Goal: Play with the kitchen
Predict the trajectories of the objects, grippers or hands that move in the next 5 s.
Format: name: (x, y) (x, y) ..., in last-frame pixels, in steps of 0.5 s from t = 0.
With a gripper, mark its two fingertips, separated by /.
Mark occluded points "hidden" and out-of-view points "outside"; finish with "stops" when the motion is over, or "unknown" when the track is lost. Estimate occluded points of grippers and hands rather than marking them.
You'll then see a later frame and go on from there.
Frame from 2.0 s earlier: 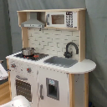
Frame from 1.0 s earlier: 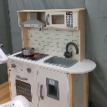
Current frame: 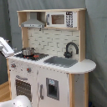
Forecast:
gripper: (11, 42)/(16, 48) (13, 40)/(18, 47) (14, 39)/(18, 46) (14, 39)/(17, 46) (14, 39)/(16, 47) (14, 40)/(15, 48) (18, 41)/(17, 50) (21, 42)/(20, 50) (23, 43)/(20, 50) (23, 44)/(19, 51) (24, 45)/(19, 52)

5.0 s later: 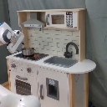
small steel pot: (28, 52) (28, 52) (28, 52) (28, 52) (28, 52) (28, 52) (28, 52) (28, 50) (28, 49) (28, 49) (30, 50)
gripper: (24, 45)/(19, 52) (25, 45)/(20, 52) (26, 49)/(20, 54) (28, 50)/(22, 55) (28, 51)/(22, 55) (27, 52)/(22, 56) (25, 53)/(25, 53) (24, 53)/(24, 53) (24, 52)/(24, 52) (23, 52)/(23, 52) (25, 53)/(25, 53)

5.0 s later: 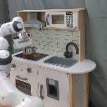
small steel pot: (30, 50) (31, 51) (31, 52) (31, 53) (32, 54) (33, 55) (34, 56) (35, 55) (37, 54) (40, 54) (45, 54)
gripper: (25, 53)/(25, 53) (26, 54)/(26, 54) (26, 54)/(26, 54) (26, 55)/(26, 55) (27, 56)/(27, 56) (28, 57)/(28, 57) (29, 59)/(29, 59) (29, 59)/(29, 59) (31, 58)/(31, 58) (36, 58)/(36, 58) (42, 59)/(42, 59)

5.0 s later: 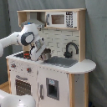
small steel pot: (45, 54) (53, 56) (58, 56) (59, 59) (60, 62) (59, 62) stops
gripper: (42, 59)/(42, 59) (50, 60)/(50, 60) (54, 61)/(54, 61) (54, 63)/(54, 63) (55, 64)/(55, 65) (58, 62)/(52, 66) (60, 61)/(54, 65) (57, 56)/(51, 60) (49, 51)/(43, 55) (40, 49)/(35, 53) (34, 46)/(30, 51)

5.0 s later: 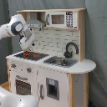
gripper: (34, 46)/(30, 51) (32, 43)/(29, 49) (31, 42)/(29, 48) (30, 41)/(30, 48) (28, 40)/(29, 47) (27, 40)/(29, 46) (25, 40)/(28, 46) (23, 40)/(27, 46) (22, 41)/(27, 46) (20, 43)/(26, 48) (18, 46)/(24, 50)

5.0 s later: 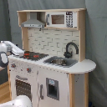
gripper: (18, 46)/(24, 50) (14, 48)/(21, 52) (8, 51)/(16, 54) (5, 55)/(13, 57) (7, 58)/(15, 60) (10, 62)/(19, 64) (17, 68)/(25, 70) (24, 69)/(31, 70) (25, 68)/(32, 70) (29, 69)/(29, 69) (29, 69)/(29, 69)

